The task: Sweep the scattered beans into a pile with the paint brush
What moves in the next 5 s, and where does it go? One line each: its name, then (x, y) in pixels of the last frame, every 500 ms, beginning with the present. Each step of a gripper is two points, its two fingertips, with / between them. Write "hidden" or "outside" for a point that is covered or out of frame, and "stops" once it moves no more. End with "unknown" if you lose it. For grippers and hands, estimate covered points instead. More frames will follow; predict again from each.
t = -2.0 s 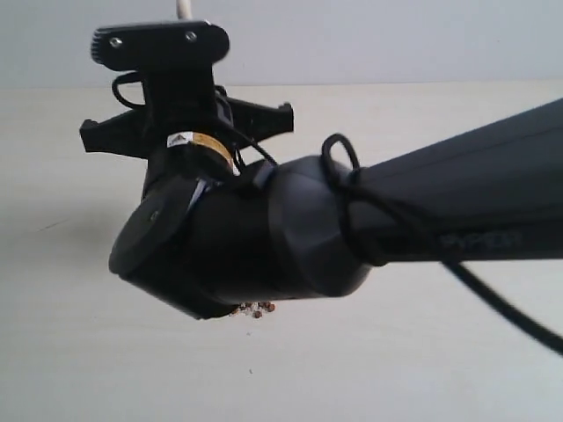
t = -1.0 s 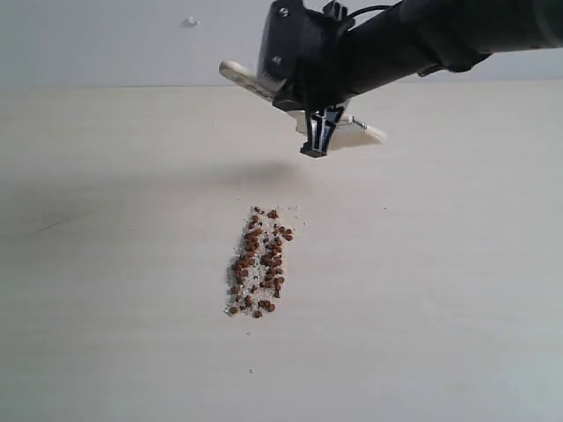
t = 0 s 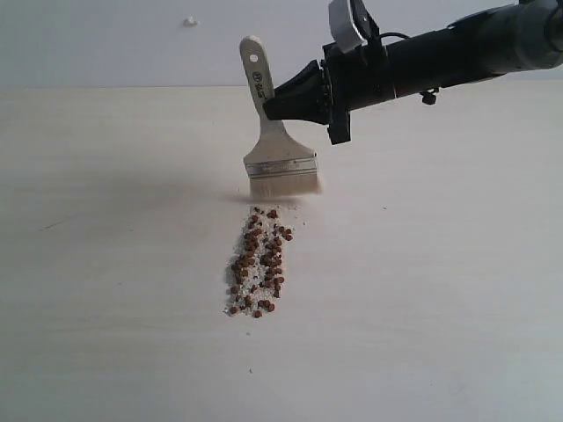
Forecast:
wide wooden paint brush: (276, 146) (273, 163) (273, 173) (256, 166) (250, 143) (249, 153) (246, 169) (296, 134) (343, 158) (324, 207) (292, 207)
robot's right gripper: (268, 110)/(268, 104) (266, 127)/(266, 123) (259, 135)/(260, 132) (245, 101)/(247, 98) (243, 92)/(245, 87) (240, 114)/(241, 110) (238, 147)/(238, 143) (269, 63)/(274, 59) (321, 109)/(331, 105) (306, 155)/(315, 152) (282, 155)/(291, 154)

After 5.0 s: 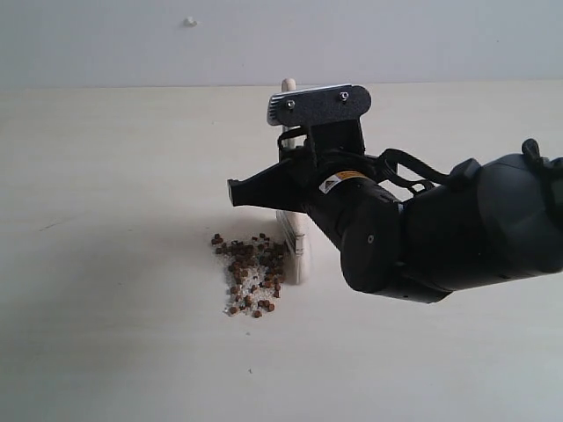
wide wooden paint brush: (292, 207) (252, 199) (211, 192) (179, 196) (152, 208) (125, 220) (226, 179) (257, 160) (255, 299) (240, 280) (245, 253)
robot's right gripper: (282, 155)/(291, 154) (284, 133)/(294, 133) (220, 124)/(230, 125) (231, 155)/(241, 156) (235, 154)/(245, 155) (75, 180)/(85, 171) (237, 187)/(238, 175) (218, 101)/(217, 87) (244, 238)/(246, 232) (230, 223)/(233, 219) (233, 201)/(236, 196)

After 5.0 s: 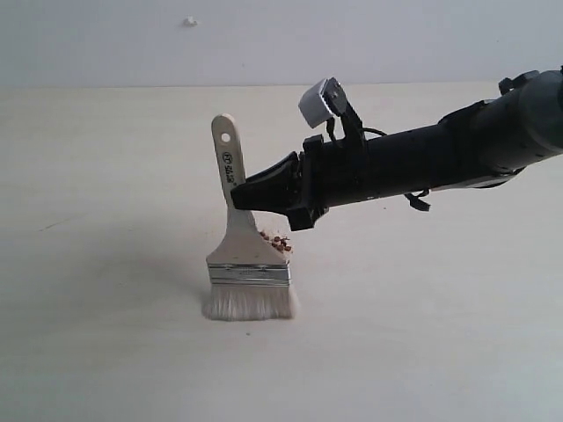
wide wooden paint brush: (245, 253) (246, 223) (222, 211) (290, 151) (349, 189) (304, 242) (292, 240) (303, 229) (340, 183) (442, 121) hidden
brown beans with white grains: (255, 267) (255, 257) stops
robot's right gripper: (233, 201)/(236, 196) (231, 174)/(234, 170) (214, 158)/(217, 154) (276, 93)/(284, 90) (333, 122)/(344, 120) (302, 181)/(312, 179) (287, 168)/(297, 168) (294, 142)/(306, 141) (320, 120)/(332, 115) (418, 59)/(428, 51) (492, 35)/(499, 24)

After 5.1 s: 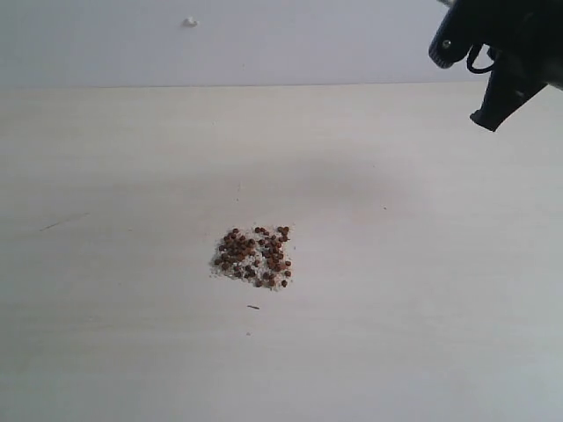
wide wooden paint brush: hidden (341, 171) (387, 304) (368, 312) (358, 312) (353, 307) (362, 309) (377, 313) stops
robot's right gripper: (496, 34)/(503, 23) (331, 106)/(339, 103) (374, 213)/(383, 214) (340, 245)/(348, 248) (363, 240)/(370, 244) (344, 237)/(349, 241) (356, 243)/(366, 250) (371, 194)/(403, 209) (438, 148)/(438, 148) (518, 104)/(519, 104) outside

